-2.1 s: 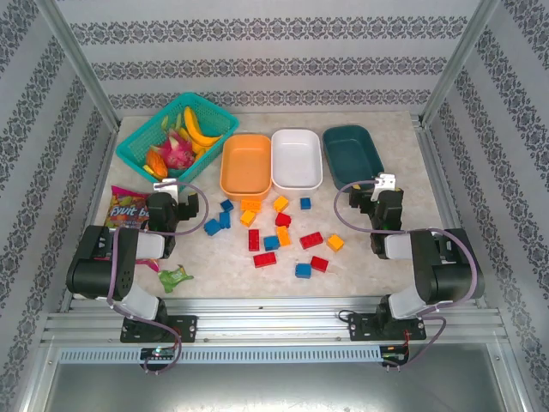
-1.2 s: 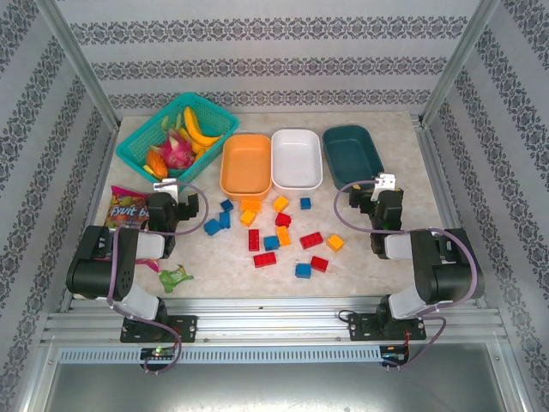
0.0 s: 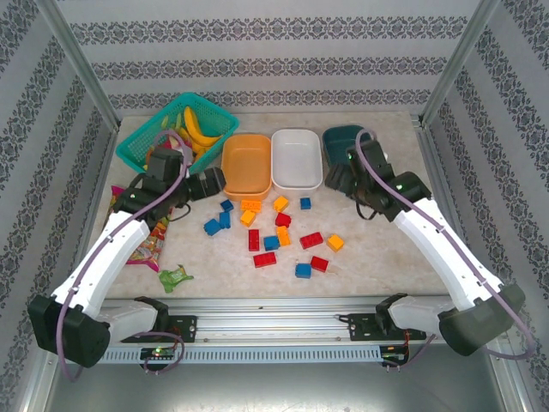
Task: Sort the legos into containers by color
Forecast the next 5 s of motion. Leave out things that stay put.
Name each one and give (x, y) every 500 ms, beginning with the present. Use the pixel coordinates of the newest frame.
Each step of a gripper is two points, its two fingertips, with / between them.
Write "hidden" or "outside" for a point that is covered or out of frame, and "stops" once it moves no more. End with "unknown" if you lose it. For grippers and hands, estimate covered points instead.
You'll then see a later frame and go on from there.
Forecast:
square orange lego brick: (335, 242) (335, 242) (336, 237) (336, 228) (339, 210) (343, 191) (347, 171) stops
robot's left gripper: (191, 186)/(220, 178) (238, 226)/(264, 230) (247, 227)/(273, 232) (250, 224)/(276, 228) (268, 175)/(294, 172) (280, 157)/(305, 150) (263, 170)/(289, 162) (196, 230)/(225, 220) (210, 212)/(231, 207) (216, 214)/(235, 213) (217, 219)/(232, 219)
robot's right gripper: (335, 177)/(362, 189) (329, 233)/(351, 250) (327, 234)/(342, 248) (331, 234)/(340, 242) (351, 159)/(361, 166) (348, 164)/(358, 169) (343, 153)/(361, 163) (277, 182)/(298, 181) (262, 218)/(281, 214) (266, 207)/(286, 205) (268, 207)/(287, 207)

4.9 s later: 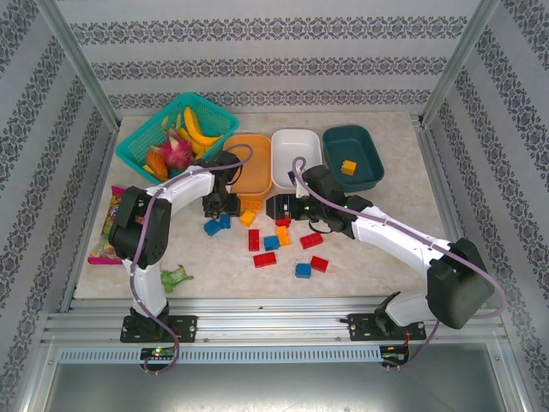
rectangular blue lego brick: (225, 221) (223, 220) (240, 185) (251, 169) stops
long red lego brick: (311, 240) (311, 240) (311, 240) (311, 240) (311, 240) (311, 240) (311, 240) (311, 240) (311, 237) (304, 200) (297, 168)
robot's left gripper: (218, 216)/(233, 216) (219, 219)/(228, 219) (229, 171)/(239, 170) (245, 172)/(254, 171) (242, 172)/(258, 170) (229, 141)/(253, 136) (223, 216)/(246, 212) (228, 224)/(250, 221) (229, 222)/(251, 219) (242, 190)/(263, 183) (243, 164)/(264, 153)
robot's right gripper: (268, 207)/(287, 207) (268, 206)/(286, 206) (279, 182)/(299, 184) (296, 163)/(316, 173) (300, 172)/(324, 184) (317, 177)/(343, 187) (319, 217)/(338, 232) (311, 231)/(323, 246) (313, 237)/(318, 245) (300, 182)/(307, 187) (293, 160)/(300, 163)

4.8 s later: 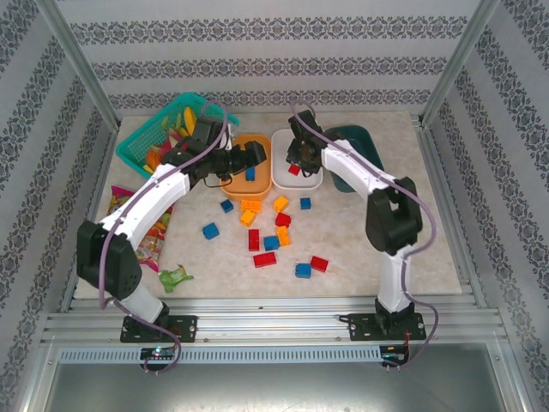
small blue lego brick: (226, 205) (226, 205) hidden hidden hidden hidden hidden hidden (238, 185) stops
robot's left gripper: (243, 168)/(264, 158) (240, 168)/(261, 157) (211, 197)/(234, 187) (210, 217)/(231, 214) (216, 211)/(235, 210) (221, 206)/(234, 205) (215, 209)/(224, 208) (222, 174)/(232, 174) (232, 184)/(242, 184) (229, 185)/(246, 185) (220, 197)/(241, 192)
robot's right gripper: (295, 160)/(302, 164) (293, 161)/(302, 166) (274, 153)/(292, 158) (255, 221)/(271, 218) (255, 213)/(271, 211) (258, 210)/(275, 208) (258, 205)/(274, 204) (270, 176)/(286, 177) (277, 167)/(293, 171) (283, 197)/(301, 201) (278, 231)/(297, 233)

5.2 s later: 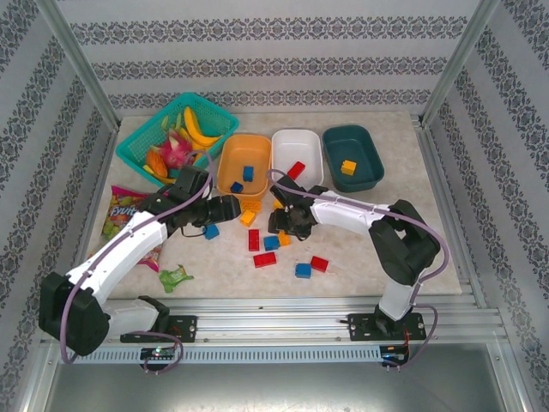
long orange lego brick: (283, 236) (284, 236) (285, 235) (333, 196) (363, 167) (359, 175) (359, 176) hidden (359, 176) stops
long red lego brick: (254, 240) (254, 240) (254, 240) (254, 240) (254, 240) (254, 240) (254, 240) (254, 240) (254, 240) (253, 239) (254, 228)
robot's left gripper: (216, 215)/(237, 210) (215, 215)/(236, 209) (218, 216)/(238, 211) (247, 200)/(267, 196) (273, 179)/(292, 175) (279, 184)/(298, 181) (274, 186)/(294, 183) (237, 234)/(259, 230) (244, 233)/(263, 230) (248, 239)/(259, 238) (250, 215)/(260, 214)
robot's right gripper: (276, 230)/(294, 233) (273, 230)/(289, 232) (281, 233)/(290, 234) (323, 187)/(332, 189) (362, 162)/(370, 166) (356, 173)/(366, 177) (348, 152)/(363, 158) (290, 222)/(307, 221) (286, 232)/(305, 231) (286, 232)/(304, 230) (296, 203)/(315, 203)

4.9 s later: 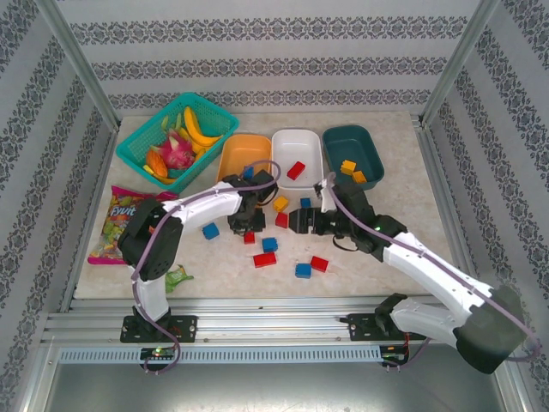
long red lego brick: (249, 233) (277, 206) (306, 179) (312, 180) stops
robot's left gripper: (244, 231)/(254, 230) (285, 168)/(295, 168) (303, 174)/(312, 175) (301, 177)/(318, 177) (274, 160)/(296, 158) (229, 211)/(251, 207) (218, 234)/(243, 227) (211, 239)/(238, 229) (206, 243)/(232, 231) stops
robot's right gripper: (289, 219)/(308, 219) (318, 171)/(338, 179) (330, 167)/(347, 177) (328, 176)/(346, 186) (318, 178)/(338, 180) (294, 222)/(314, 217) (295, 231)/(317, 229) (293, 224)/(315, 224) (285, 225)/(309, 225) (271, 219)/(295, 223) (277, 220)/(289, 223)

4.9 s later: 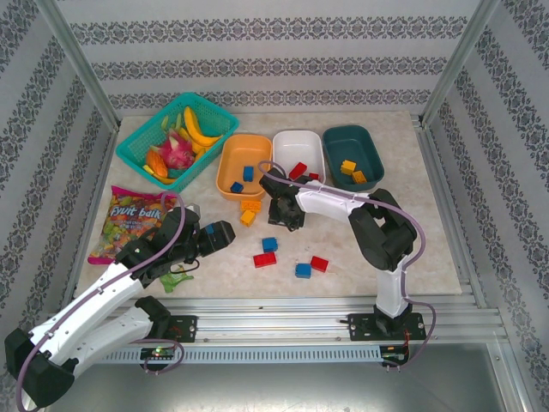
square blue lego brick: (210, 231) (210, 231) (210, 231) (210, 231) (210, 231) (210, 231) (210, 231) (217, 208) (224, 185) (242, 179) (254, 183)
robot's left gripper: (205, 245)/(231, 233) (219, 222)/(246, 212) (240, 185)/(266, 174) (246, 177)/(270, 166) (243, 175)/(268, 163) (215, 196)/(243, 184) (196, 237)/(223, 223) (203, 236)/(218, 228) (209, 206)/(219, 201) (243, 177)/(252, 174) (250, 183)/(260, 180)
robot's right gripper: (278, 221)/(289, 224) (281, 204)/(294, 206) (290, 149)/(301, 151) (284, 160)/(295, 162) (284, 163)/(299, 165) (281, 165)/(298, 167) (252, 228)/(268, 221) (247, 229)/(263, 221) (261, 190)/(279, 188) (273, 168)/(291, 171) (275, 170)/(293, 175)

